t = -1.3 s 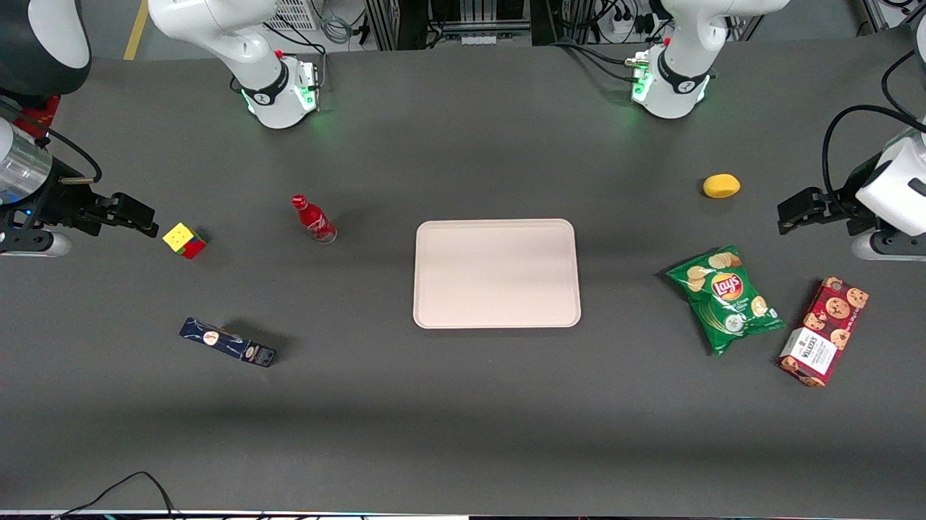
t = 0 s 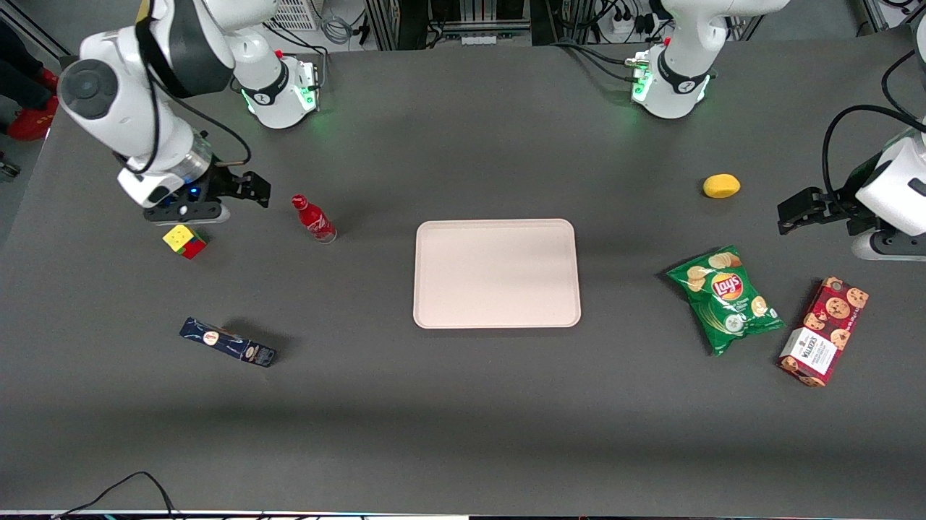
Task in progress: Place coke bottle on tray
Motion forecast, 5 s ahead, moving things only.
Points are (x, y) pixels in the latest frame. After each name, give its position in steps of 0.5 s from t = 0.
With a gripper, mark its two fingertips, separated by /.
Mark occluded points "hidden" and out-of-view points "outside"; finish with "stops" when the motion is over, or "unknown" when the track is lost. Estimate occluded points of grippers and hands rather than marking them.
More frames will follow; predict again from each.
red coke bottle: (314, 220) (314, 220) (314, 220) (314, 220) (314, 220) (314, 220) (317, 220) (317, 220) (311, 215) (296, 202) (351, 213)
gripper: (221, 207)/(265, 204) (267, 198)/(306, 196) (270, 199)/(309, 197) (277, 205)/(316, 203) (285, 204)/(322, 201) (288, 205)/(322, 203) (299, 207)/(313, 206) (299, 207)/(313, 206) (291, 199)/(305, 199) (273, 183)/(289, 182) (288, 184)/(305, 182)

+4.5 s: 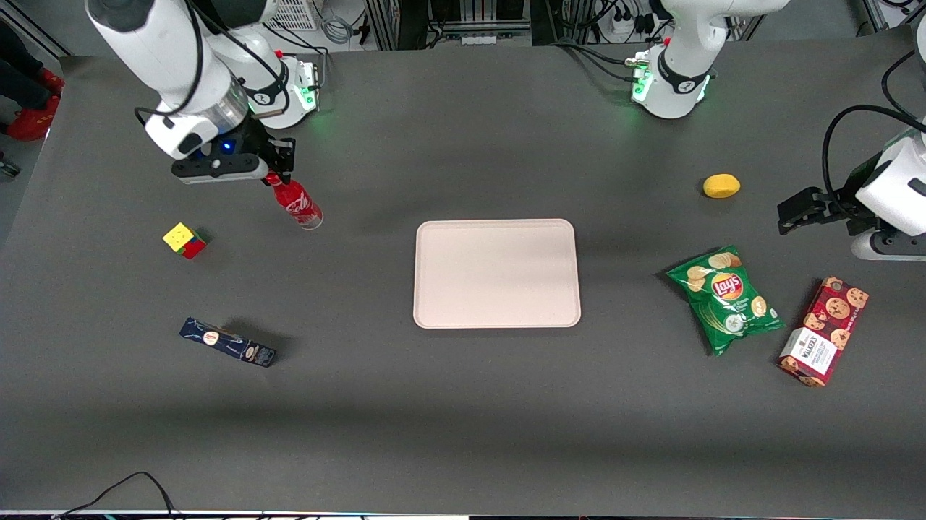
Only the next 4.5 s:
red coke bottle: (295, 201) (355, 214) (415, 227) (443, 256) (441, 267) stops
gripper: (272, 182)/(288, 181) (293, 184)/(310, 183) (396, 206)/(413, 205) (435, 242)/(451, 242) (436, 258)/(451, 258) (429, 263)/(444, 263) (426, 265)/(449, 266) (399, 272)/(443, 276) (291, 271)/(339, 274) (181, 232)/(229, 231)

